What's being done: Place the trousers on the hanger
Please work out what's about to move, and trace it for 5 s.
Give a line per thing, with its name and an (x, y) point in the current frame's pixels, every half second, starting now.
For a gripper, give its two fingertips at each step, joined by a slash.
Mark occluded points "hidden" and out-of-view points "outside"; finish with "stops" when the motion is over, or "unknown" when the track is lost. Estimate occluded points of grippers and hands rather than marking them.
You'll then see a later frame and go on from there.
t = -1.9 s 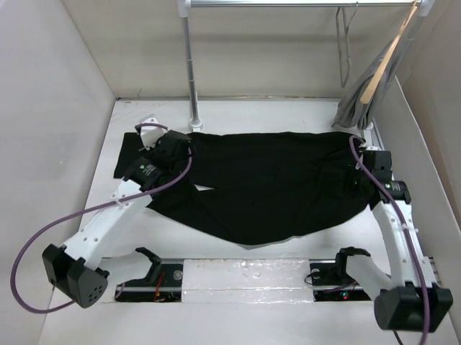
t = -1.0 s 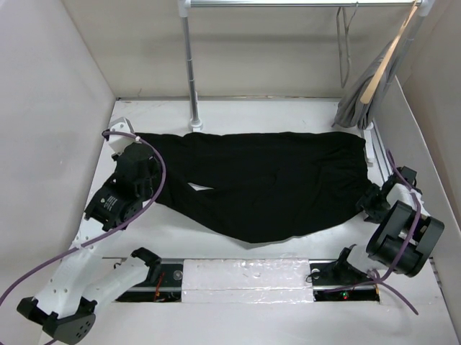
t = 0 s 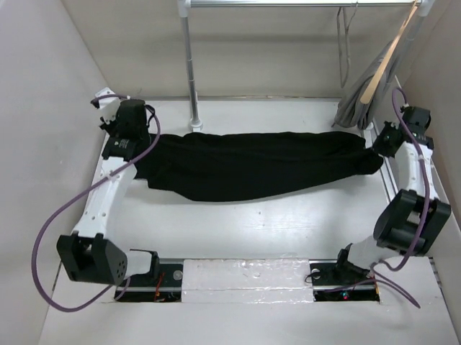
robot's left gripper: (116, 131)/(118, 130) (113, 112)/(115, 111) (110, 125)/(119, 118) (123, 136)/(128, 133) (146, 153)/(159, 149) (156, 145)/(168, 143) (153, 142)/(155, 141) (116, 167)/(118, 165) (111, 178)/(121, 163) (130, 192)/(137, 173) (132, 176)/(133, 172)
robot's right gripper: (373, 149)/(373, 149) (360, 134)/(360, 134) (346, 128)/(356, 133) (341, 139)/(348, 143) (317, 163)/(323, 165) (299, 170)/(305, 171) (287, 173)/(292, 172) (281, 177)/(286, 175) (281, 176)/(287, 175) (279, 177)/(292, 173) (300, 173)/(315, 173)

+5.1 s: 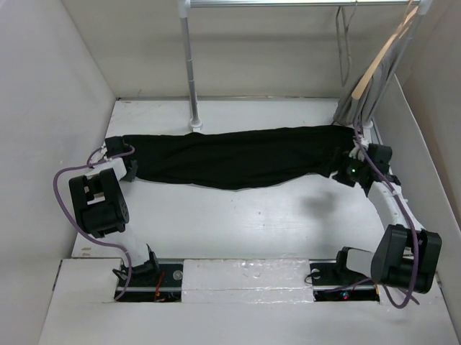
black trousers: (241, 157) (241, 156) (241, 156) (242, 165) (243, 187) (241, 195) (241, 194) (239, 191) (252, 190) (265, 187) (239, 186)
robot's left gripper: (132, 176)/(133, 174) (131, 172)/(132, 170) (130, 170)/(131, 169) (118, 177)/(119, 176) (115, 199)/(117, 197) (107, 192)/(119, 170) (181, 173)/(201, 163) (195, 185)/(216, 179) (193, 192)/(213, 186) (251, 204)/(273, 206) (161, 97)/(185, 84)
robot's right gripper: (316, 169)/(331, 176) (339, 166)/(348, 179) (339, 163)/(339, 163) (351, 185)/(351, 185) (361, 215)/(361, 215) (352, 200)/(370, 216) (360, 207)/(374, 226) (356, 188)/(365, 199) (368, 189)/(370, 191) (383, 145)/(385, 146) (257, 142)/(260, 141)

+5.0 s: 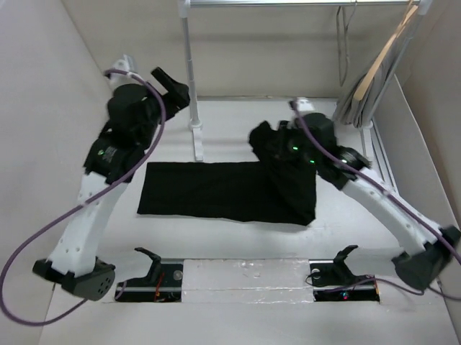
black trousers: (243, 186) (205, 186) (203, 188) (203, 189) (205, 192) (213, 195) stops
robot's left gripper: (165, 101)/(188, 87) (137, 88)/(165, 73) (149, 130)/(175, 119) (155, 177)/(174, 168) (148, 206)/(164, 191) (147, 200)/(162, 183) (168, 142)/(172, 139) (249, 126)/(255, 126) (251, 151)/(260, 152) (249, 152)/(258, 152) (253, 131)/(271, 131)
robot's right gripper: (266, 143)/(268, 143) (148, 162)/(162, 158) (208, 174)/(209, 174) (262, 209)/(275, 203) (261, 217)/(263, 216) (286, 213)/(287, 213) (279, 154)/(279, 154) (336, 36)/(364, 30) (339, 56)/(353, 54) (343, 64)/(343, 64) (362, 55)/(362, 55)

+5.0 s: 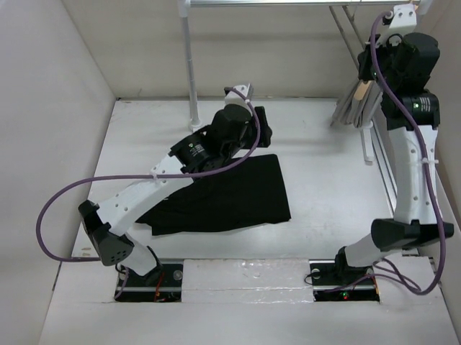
grey metal hanger: (352, 41) (337, 89) (320, 134) (312, 141) (307, 141) (304, 143) (296, 156) (294, 168) (286, 180) (285, 185) (283, 185)
robot's left gripper: (253, 131)/(271, 131) (293, 102)/(315, 102) (306, 128)/(326, 127) (311, 136)/(320, 134) (306, 144)/(316, 143) (309, 148)/(315, 147) (302, 162)/(306, 160) (294, 173)/(296, 172) (281, 175)/(283, 174) (281, 187)/(283, 186) (278, 191)/(279, 189)
robot's right gripper: (362, 55)/(362, 55) (350, 106)/(350, 106) (325, 147)/(325, 147) (317, 153)/(317, 153) (319, 161)/(319, 161) (316, 165)/(316, 165) (307, 178)/(309, 177) (294, 196)/(312, 184) (304, 180)/(304, 180) (288, 185)/(290, 185) (284, 187)/(288, 185)

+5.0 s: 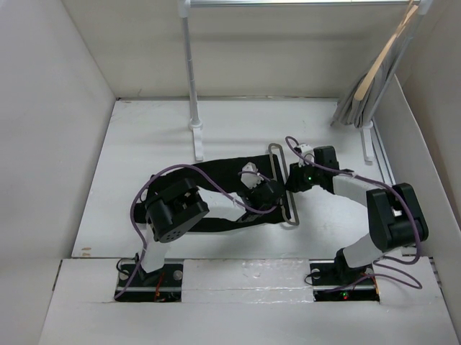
black trousers: (216, 196) (216, 196) (216, 196) (219, 196) (242, 190) (244, 189) (247, 186) (254, 180) (260, 174) (264, 171) (264, 174)
grey metal hanger: (283, 185) (283, 185) (283, 185) (279, 188) (258, 190) (241, 191) (241, 185) (253, 169) (264, 152) (274, 145) (272, 147)
robot's left gripper: (278, 191)/(279, 189) (278, 190)/(280, 189) (279, 191)/(280, 190) (273, 194)/(275, 192) (254, 195)/(257, 194) (236, 196)/(238, 195) (242, 183)/(245, 182) (246, 168)/(249, 168) (263, 139)/(266, 139) (272, 141)/(275, 141) (269, 143)/(272, 143)
robot's right gripper: (284, 187)/(288, 185) (284, 183)/(287, 181) (278, 186)/(284, 184) (283, 184)/(283, 184) (305, 175)/(305, 175) (305, 178)/(305, 178) (306, 177)/(306, 177) (301, 177)/(310, 177) (296, 158)/(302, 154) (258, 177)/(265, 169) (251, 176)/(255, 173)

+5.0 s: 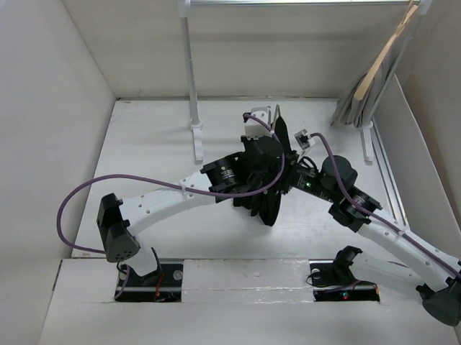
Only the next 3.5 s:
black trousers: (264, 174) (267, 162) (285, 143) (305, 98) (335, 79) (344, 76) (349, 81) (345, 77)
grey metal hanger: (272, 147) (272, 137) (287, 113) (316, 62) (346, 45) (358, 41) stops
robot's left gripper: (269, 143)/(272, 143) (267, 141)/(277, 140) (247, 115)/(271, 110) (238, 122)/(262, 119) (242, 144)/(264, 142) (244, 145)/(266, 143) (243, 146)/(270, 145) (231, 146)/(263, 144)
robot's right gripper: (251, 177)/(255, 174) (256, 176)/(257, 175) (267, 152)/(268, 151) (297, 79)/(298, 78) (325, 51)/(326, 52) (335, 55)/(336, 55) (341, 57)/(347, 59) (349, 58)/(367, 58)

